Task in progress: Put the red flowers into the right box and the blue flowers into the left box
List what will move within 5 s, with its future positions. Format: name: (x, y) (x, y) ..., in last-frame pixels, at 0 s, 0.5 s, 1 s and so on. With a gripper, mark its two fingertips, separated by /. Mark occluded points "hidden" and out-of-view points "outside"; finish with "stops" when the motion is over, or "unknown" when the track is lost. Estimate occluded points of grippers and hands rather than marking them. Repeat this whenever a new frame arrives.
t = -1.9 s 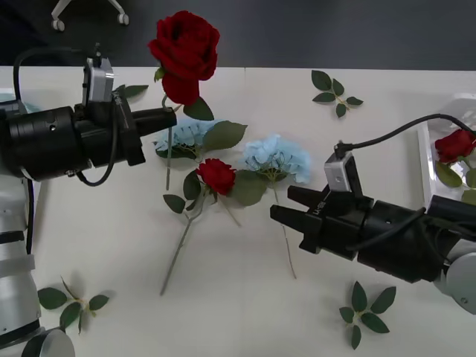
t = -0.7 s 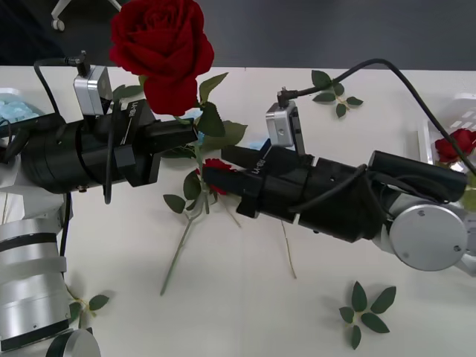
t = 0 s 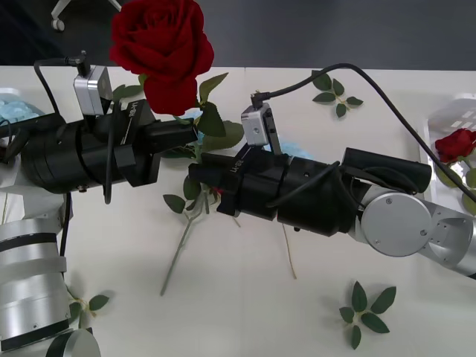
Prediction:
red rose: (173, 84) (187, 78) (228, 75) (337, 59) (435, 45) hidden hidden hidden hidden hidden hidden
robot's left gripper: (194, 128)/(194, 128) (194, 132)/(194, 125) (192, 153)/(196, 107) (192, 152)/(193, 111) (194, 159)/(183, 121) (167, 182)/(146, 151) (218, 208)/(190, 184) (217, 209)/(184, 192) (214, 210)/(182, 194) (214, 208)/(189, 195) (199, 200)/(199, 200)
robot's right gripper: (189, 167)/(197, 159) (193, 162)/(193, 162) (221, 159)/(221, 158) (306, 121)/(307, 121) (455, 108)/(455, 108) outside outside outside outside outside outside

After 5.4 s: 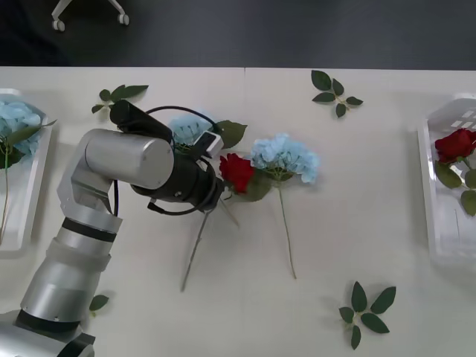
red rose: (216, 205) (217, 196) (199, 193) (199, 193) (200, 193) (202, 193) (204, 193) (205, 193) (208, 193) (209, 192) (214, 178)
robot's left gripper: (214, 191)/(213, 191) (216, 178)/(213, 177) (224, 187)/(192, 172) (214, 201)/(182, 186) (220, 204)/(191, 190) (202, 197)/(202, 196) (206, 198)/(200, 195) (224, 199)/(195, 186) (224, 198)/(200, 187) (209, 191)/(208, 190) (217, 181)/(217, 180)
robot's right gripper: outside outside outside (457, 175)/outside (395, 174)/(415, 172) (323, 206)/(346, 205) (297, 218)/(322, 219) (326, 197)/(352, 201) (329, 199)/(356, 202) (326, 205)/(353, 208) (350, 192)/(375, 191)

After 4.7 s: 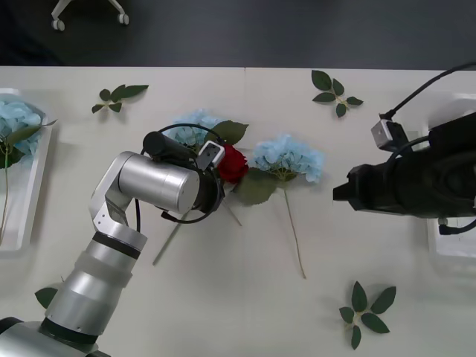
red rose: (208, 190) (218, 169) (223, 146) (221, 121) (240, 125) (260, 127) (262, 128) (262, 128) (262, 128) (261, 128) (268, 122)
robot's left gripper: (209, 191)/(209, 190) (222, 172)/(222, 172) (226, 141)/(226, 141) (221, 140)/(221, 139) (243, 148)/(243, 147) (253, 149)/(253, 149) (253, 149)/(253, 149) (253, 149)/(253, 149) (253, 149)/(253, 149) (253, 149)/(253, 149) (253, 158)/(252, 140)
robot's right gripper: (337, 195)/(363, 198) (352, 192)/(377, 191) (357, 171)/(381, 169) (406, 171)/(419, 156) (352, 204)/(364, 184) (277, 191)/(291, 171) (252, 183)/(268, 164) (215, 185)/(231, 167) (214, 183)/(230, 167) (221, 176)/(222, 175) (221, 175)/(222, 174)

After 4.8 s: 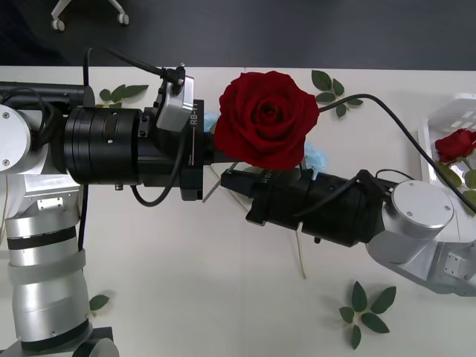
red rose: (261, 129) (279, 113) (332, 76) hidden hidden hidden hidden hidden hidden (420, 179) (422, 178)
robot's left gripper: (253, 149)/(253, 149) (254, 176)/(251, 124) (255, 183)/(250, 120) (283, 173)/(263, 116) (239, 158)/(205, 121) (200, 143)/(160, 136) (188, 157)/(148, 167) (199, 154)/(160, 175) (207, 151)/(170, 172) (219, 164)/(182, 182) (224, 163)/(189, 178)
robot's right gripper: (221, 175)/(222, 175) (221, 174)/(222, 174) (261, 148)/(261, 148) (378, 108)/(378, 108) outside outside outside outside outside outside outside

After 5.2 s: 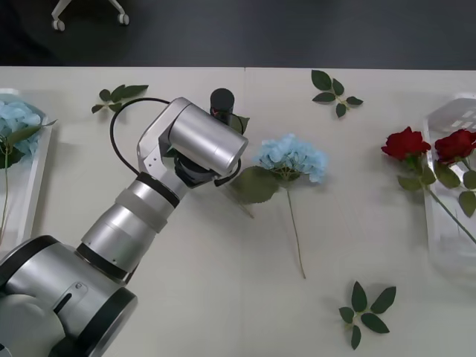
blue hydrangea: (207, 149) (207, 149) (205, 152) (207, 150) (167, 143) (98, 136) (30, 129) (3, 133) (3, 143) (4, 154) (4, 158)
robot's left gripper: (226, 165)/(191, 180) (228, 174)/(192, 187) (215, 182)/(204, 186) (211, 185)/(211, 185) (185, 155)/(184, 155) (109, 163)/(109, 163) (12, 170)/(12, 170) outside outside outside outside
robot's right gripper: outside outside (461, 185)/outside (388, 176)/(407, 175) (344, 195)/(362, 195) (320, 206)/(338, 207) (300, 222)/(317, 222) (292, 213)/(307, 213) (298, 215)/(314, 214) (285, 217)/(300, 217) (273, 221)/(287, 220)

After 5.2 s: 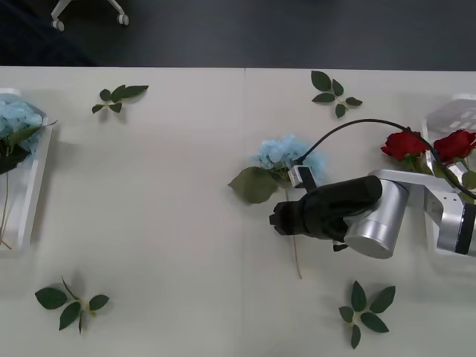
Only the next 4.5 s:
blue hydrangea: (281, 184) (280, 184) (284, 178) (306, 143) (327, 108) (335, 80) (286, 76) (245, 71) (223, 75) (207, 68)
robot's left gripper: (9, 163)/outside (48, 155)/(4, 168) (97, 166)/(58, 170) (134, 166)/(97, 157) (142, 173)/(119, 144) (157, 166)/(150, 134) (152, 163)/(148, 125) (139, 170)/(140, 128) (163, 179)/(164, 139) (207, 184)/(204, 146)
robot's right gripper: (272, 219)/(287, 218) (280, 206)/(280, 206) (281, 205)/(281, 205) (309, 185)/(309, 185) (362, 137)/(363, 137) (350, 97)/(350, 97) (290, 98)/(290, 98) (241, 116)/(241, 115) (219, 120)/(219, 120) (204, 115)/(204, 114)

